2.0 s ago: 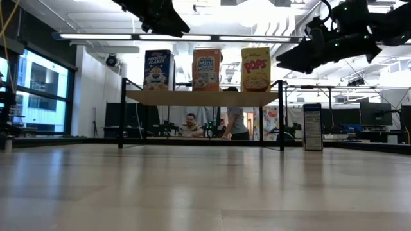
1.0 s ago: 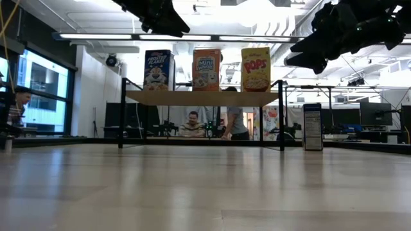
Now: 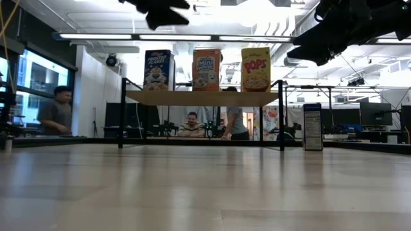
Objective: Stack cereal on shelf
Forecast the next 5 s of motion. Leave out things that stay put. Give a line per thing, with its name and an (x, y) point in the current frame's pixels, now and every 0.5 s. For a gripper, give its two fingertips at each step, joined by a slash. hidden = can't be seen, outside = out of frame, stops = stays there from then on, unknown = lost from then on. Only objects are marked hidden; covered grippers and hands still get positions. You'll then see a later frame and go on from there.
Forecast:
robot's left gripper: (189, 13)/outside outside outside outside outside (59, 8)/outside outside outside outside outside outside
robot's right gripper: (292, 43)/(287, 55) (292, 44)/(287, 56) (292, 46)/(287, 57) (292, 46)/(287, 57) (291, 46)/(285, 53) (288, 48)/(285, 54) (289, 50)/(286, 58) (292, 56)/(289, 65) (291, 55)/(288, 63) (290, 52)/(287, 60) (290, 50)/(287, 59)

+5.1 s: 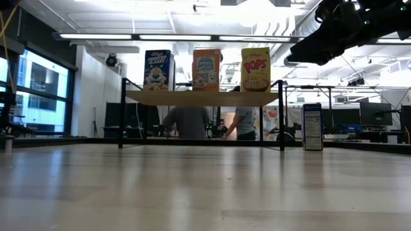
orange Mini-Wheats cereal box: hidden hidden hidden (12, 103) (85, 109) (147, 106) (185, 96) (203, 87) (197, 88) stops
robot's left gripper: outside outside outside outside (77, 66)/(75, 58) (132, 75)/(130, 69) (173, 68)/(171, 61) (187, 60)/(186, 53) (181, 63)/(178, 56) (179, 60)/(176, 53) (180, 60)/(177, 53)
robot's right gripper: (290, 50)/(287, 59) (290, 50)/(287, 59) (290, 50)/(287, 58) (289, 47)/(286, 56) (294, 46)/(288, 58) (290, 48)/(281, 62) (276, 31)/(266, 48) (250, 24)/(243, 44) (219, 35)/(217, 48) (198, 52)/(197, 62) (194, 49)/(195, 60)

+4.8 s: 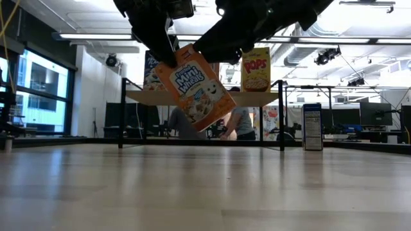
orange Mini-Wheats cereal box: (195, 87) (200, 85) (205, 82) (208, 80) (207, 79) (207, 79) (216, 73) (226, 66) (235, 60) (235, 50) (231, 42)
robot's left gripper: (179, 60)/(176, 53) (183, 58)/(180, 51) (186, 57)/(183, 49) (189, 55)/(187, 47) (195, 52)/(195, 44) (197, 52)/(196, 42) (194, 44)/(193, 29) outside outside (150, 28)/(149, 15) (140, 38)/(137, 25)
robot's right gripper: (195, 48)/(194, 59) (195, 50)/(196, 62) (197, 55)/(198, 65) (197, 56)/(197, 63) (197, 55)/(197, 62) (196, 55)/(197, 62) (196, 53)/(197, 60) (209, 52)/(210, 58) (226, 41)/(227, 45) (235, 34)/(234, 40) (237, 13)/(235, 20)

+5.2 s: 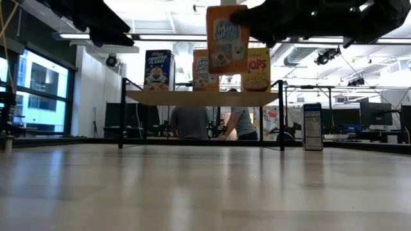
orange Mini-Wheats cereal box: (228, 40) (216, 41) (215, 47) (213, 53) (211, 58) (211, 61) (211, 62) (202, 49) (199, 57) (202, 61) (204, 63)
robot's right gripper: (232, 17)/(232, 23) (221, 19)/(225, 26) (214, 27)/(218, 32) (214, 36)/(218, 41) (213, 39)/(217, 44) (213, 43)/(217, 47) (213, 43)/(216, 47) (204, 31)/(208, 36) (194, 39)/(200, 43) (199, 43)/(206, 47) (201, 46)/(209, 49)

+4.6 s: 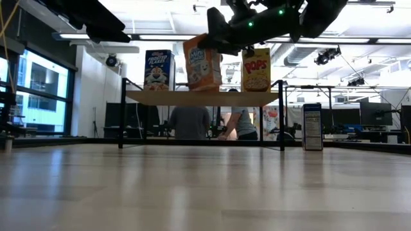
robot's right gripper: (200, 44)/(207, 48) (202, 46)/(209, 49) (202, 49)/(209, 52) (202, 46)/(208, 50) (201, 47)/(208, 51) (200, 43)/(206, 47) (199, 47)/(206, 50) (196, 40)/(204, 44) (193, 44)/(201, 47) (194, 50)/(202, 53) (193, 52)/(201, 55)

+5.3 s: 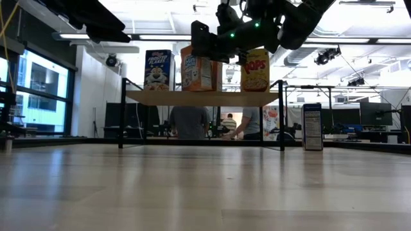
robot's right gripper: (193, 52)/(201, 55) (193, 53)/(204, 58) (193, 51)/(205, 56) (195, 51)/(207, 55) (197, 49)/(209, 53) (201, 48)/(215, 52) (191, 38)/(204, 44) (176, 53)/(190, 59) (181, 67)/(194, 72) (186, 68)/(199, 73) (190, 67)/(204, 71)

